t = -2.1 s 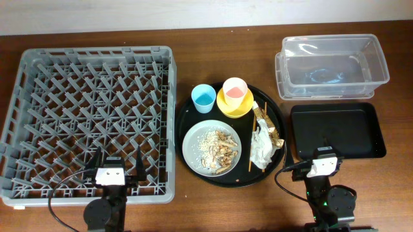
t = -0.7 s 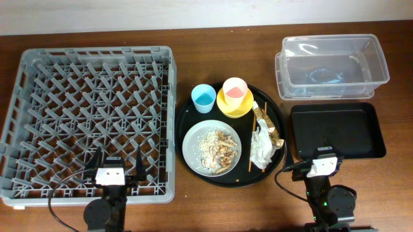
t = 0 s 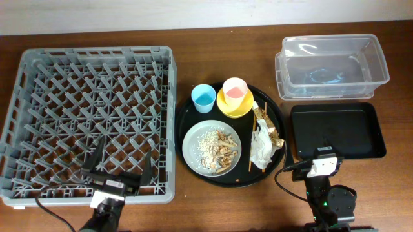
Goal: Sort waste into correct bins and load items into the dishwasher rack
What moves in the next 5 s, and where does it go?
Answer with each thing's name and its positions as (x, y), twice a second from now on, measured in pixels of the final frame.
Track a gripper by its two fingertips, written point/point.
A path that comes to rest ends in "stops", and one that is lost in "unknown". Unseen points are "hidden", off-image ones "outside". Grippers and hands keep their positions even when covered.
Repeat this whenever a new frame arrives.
blue cup: (203, 99) (203, 99) (203, 99) (203, 99) (203, 99) (203, 99) (203, 99) (203, 99) (199, 84) (194, 70) (137, 69)
robot's left gripper: (103, 134)/(147, 146) (128, 72)/(161, 92) (146, 67)/(178, 81) (197, 68)/(223, 87) (205, 89)/(220, 99) (209, 95)/(220, 103) (208, 100)/(218, 106) (211, 104)/(215, 106) (213, 101)/(213, 101) (206, 67)/(206, 67) (123, 47)/(123, 47)

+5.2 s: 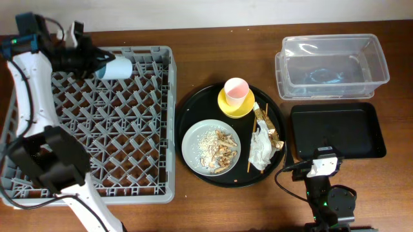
blue cup: (114, 68) (109, 77) (103, 85) (95, 93) (86, 104) (84, 111) stops
pink cup: (236, 92) (236, 92) (236, 92) (236, 92) (236, 92) (236, 92) (236, 92) (195, 90) (129, 86) (90, 101) (91, 123)
robot's left gripper: (114, 56)/(114, 56) (94, 69)/(94, 69) (97, 78)/(97, 78) (93, 82)/(92, 80) (68, 101)/(71, 92) (117, 77)/(121, 76) (247, 84)/(253, 87) (248, 93)/(248, 93) (128, 43)/(128, 43) (94, 86)/(94, 86) (90, 117)/(90, 117)

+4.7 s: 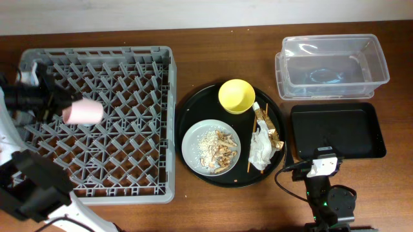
pink cup: (83, 112) (97, 131) (91, 136) (84, 142) (78, 148) stops
yellow bowl: (236, 96) (236, 96) (236, 96) (236, 96) (236, 96) (236, 96) (236, 96) (236, 96) (225, 87) (164, 51) (104, 62)
robot's left gripper: (82, 97)/(82, 97) (89, 120)/(89, 120) (66, 143)/(71, 128) (77, 122)/(77, 122) (60, 150)/(60, 150) (155, 61)/(173, 62) (239, 77)/(261, 99) (243, 104)/(250, 112) (247, 110)/(247, 110) (150, 29)/(150, 29) (100, 49)/(100, 49)

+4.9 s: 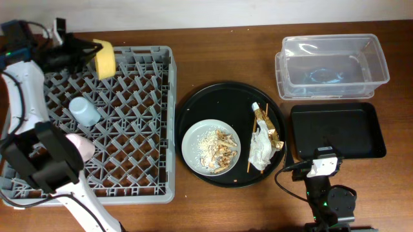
yellow bowl: (105, 59) (103, 71) (102, 82) (101, 91) (100, 91) stops
robot's left gripper: (102, 45)/(102, 45) (103, 48)/(103, 48) (82, 70)/(83, 64) (92, 67)/(92, 67) (100, 86)/(100, 86) (75, 71)/(75, 71) (86, 85)/(86, 85) (133, 62)/(145, 56) (153, 76)/(186, 77) (77, 91)/(107, 74) (78, 91)/(108, 74)
robot's right gripper: (288, 144)/(323, 139) (288, 144)/(323, 139) (288, 144)/(323, 139) (288, 144)/(323, 139) (288, 144)/(323, 139) (288, 144)/(323, 139) (288, 144)/(323, 139) (288, 144)/(323, 139) (288, 144)/(323, 139) (297, 139)/(337, 127) (268, 122)/(298, 124)

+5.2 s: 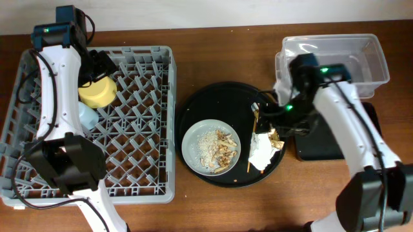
crumpled white napkin: (261, 146) (259, 145) (260, 124) (295, 65) (299, 67) (304, 68) (307, 69) stops
gold wrapper: (268, 126) (268, 126) (268, 126) (268, 126) (268, 126) (268, 126) (274, 117) (304, 73) hidden hidden (337, 72)
robot's right gripper: (257, 133)/(280, 136) (262, 142)/(274, 143) (258, 121)/(258, 121) (324, 44)/(324, 44) (278, 69)/(304, 77) (261, 128)/(278, 127) (264, 131)/(274, 130) (287, 63)/(287, 63) (313, 34)/(327, 59) (275, 94)/(302, 102) (362, 75)/(395, 94)

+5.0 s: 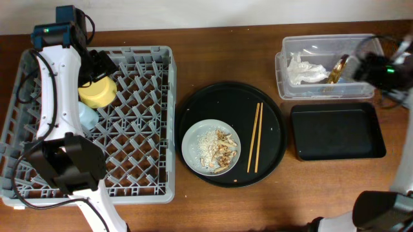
wooden chopstick: (253, 137) (253, 137) (253, 137) (248, 137) (241, 136) stops
wooden chopstick: (259, 138) (259, 138) (259, 138) (257, 137) (255, 137) (255, 137) (247, 135) (213, 124) (180, 114) (159, 108) hidden
robot's left gripper: (78, 91)/(108, 73) (177, 80)/(207, 71) (265, 119)/(280, 125) (263, 134)/(268, 136) (261, 129)/(269, 132) (255, 131)/(263, 134) (257, 132)/(257, 132) (196, 64)/(196, 64) (161, 75)/(161, 75) (151, 72)/(173, 70) (241, 111)/(256, 116)
robot's right gripper: (362, 75)/(395, 94) (387, 81)/outside stops

